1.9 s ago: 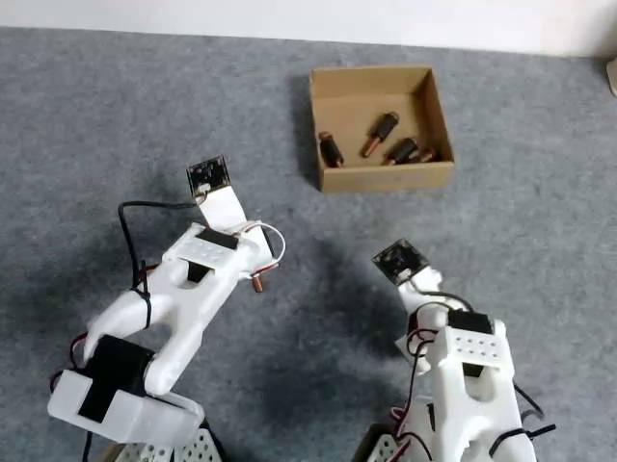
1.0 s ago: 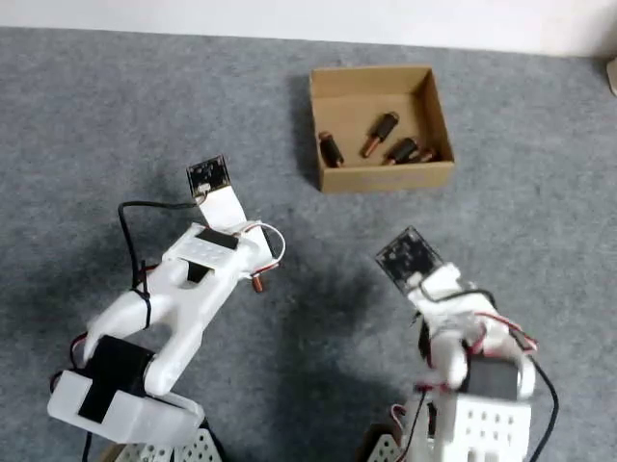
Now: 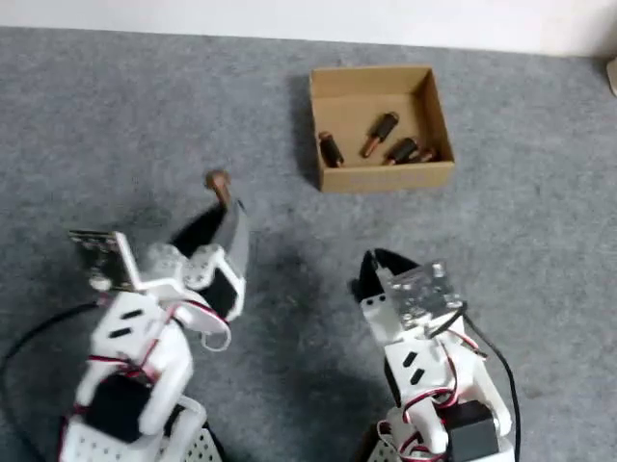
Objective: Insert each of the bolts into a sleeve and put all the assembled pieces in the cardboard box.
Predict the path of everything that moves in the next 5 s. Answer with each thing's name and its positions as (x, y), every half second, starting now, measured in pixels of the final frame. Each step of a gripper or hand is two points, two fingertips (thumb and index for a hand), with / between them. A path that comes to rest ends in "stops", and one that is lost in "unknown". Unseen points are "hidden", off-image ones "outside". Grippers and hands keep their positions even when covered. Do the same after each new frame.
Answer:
copper bolt: (226, 203) (227, 212) (229, 222) (229, 225) (229, 225) (229, 225) (229, 225) (243, 205) (265, 171) (298, 203) (304, 213)
black sleeve: (360, 292) hidden hidden hidden hidden hidden hidden hidden (362, 242) (334, 255) (327, 259)
left gripper: (221, 203)/(237, 200) (222, 212)/(237, 208) (222, 221)/(237, 216) (223, 224)/(237, 219) (223, 224)/(237, 219) (223, 224)/(237, 219) (223, 224)/(237, 219) (236, 203)/(252, 198) (260, 167)/(277, 163) (288, 194)/(305, 191) (293, 204)/(311, 201)
right gripper: (368, 252)/(379, 250) (359, 269)/(375, 261) (351, 285)/(372, 273) (350, 294)/(374, 280) (354, 297)/(380, 284) (354, 294)/(375, 284) (358, 280)/(376, 273) (357, 261)/(376, 255) (352, 245)/(373, 238) (322, 256)/(344, 247) (315, 260)/(336, 251)

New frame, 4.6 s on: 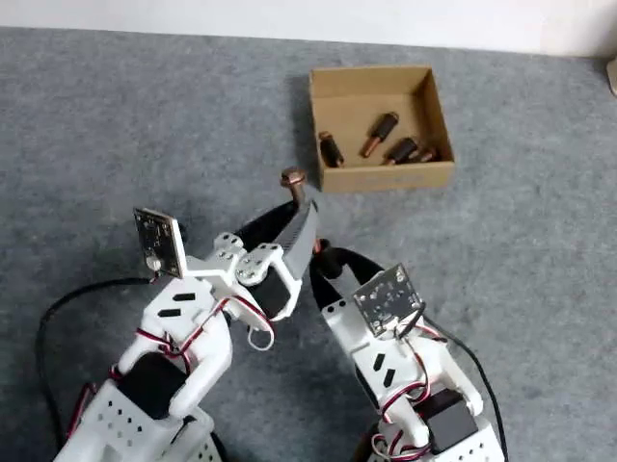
copper bolt: (305, 213) (304, 214) (303, 215) (302, 216) (304, 219) (308, 227) (319, 245) (328, 255) (338, 264) (339, 266) (372, 183)
black sleeve: (327, 259) (327, 260) (327, 260) (327, 261) (324, 264) (330, 263) (335, 266) (336, 266) (337, 266) (338, 266) (371, 181)
left gripper: (294, 203)/(311, 200) (293, 204)/(310, 201) (292, 206)/(309, 203) (291, 207)/(308, 204) (294, 215)/(310, 211) (299, 221)/(315, 218) (311, 241)/(329, 239) (291, 228)/(309, 226) (271, 216)/(289, 213) (260, 222)/(273, 223) (242, 229)/(255, 230)
right gripper: (315, 260)/(336, 250) (315, 261)/(336, 251) (315, 261)/(336, 252) (314, 262)/(336, 252) (311, 266)/(334, 254) (317, 264)/(338, 252) (322, 266)/(343, 254) (323, 265)/(345, 253) (325, 264)/(346, 252) (326, 264)/(347, 253) (361, 183)/(381, 175)

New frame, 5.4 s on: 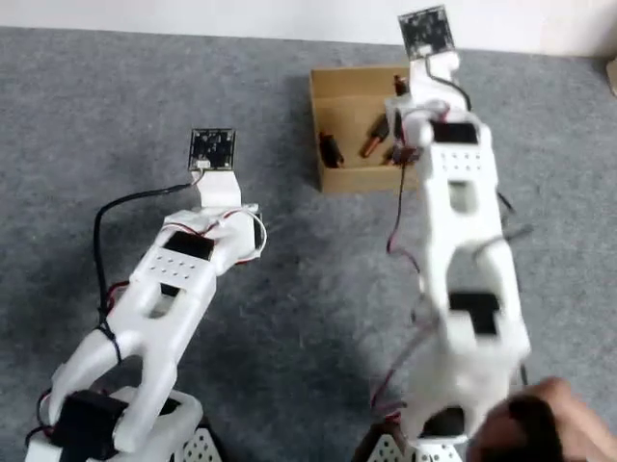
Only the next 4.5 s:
copper bolt: (404, 101) (400, 117) (403, 138) stops
black sleeve: (403, 96) (399, 113) hidden hidden (413, 135) stops
left gripper: (227, 233)/(240, 233) (227, 233)/(240, 233) (227, 233)/(240, 233) (217, 219)/(231, 221) (207, 205)/(223, 209) (192, 262)/(206, 261) (201, 312)/(211, 316) (177, 316)/(188, 319) (169, 320)/(179, 321) (169, 320)/(179, 321)
right gripper: (395, 102)/(415, 97) (391, 118)/(411, 114) (392, 116)/(429, 110) (429, 88)/(483, 83) (467, 60)/(537, 56) (461, 238)/(519, 237) (420, 275)/(454, 276) (430, 305)/(448, 308) (438, 316)/(450, 320) (438, 316)/(450, 320)
hand on the right: (474, 449)/(545, 387) (420, 433)/(485, 398) outside outside outside outside outside outside outside outside

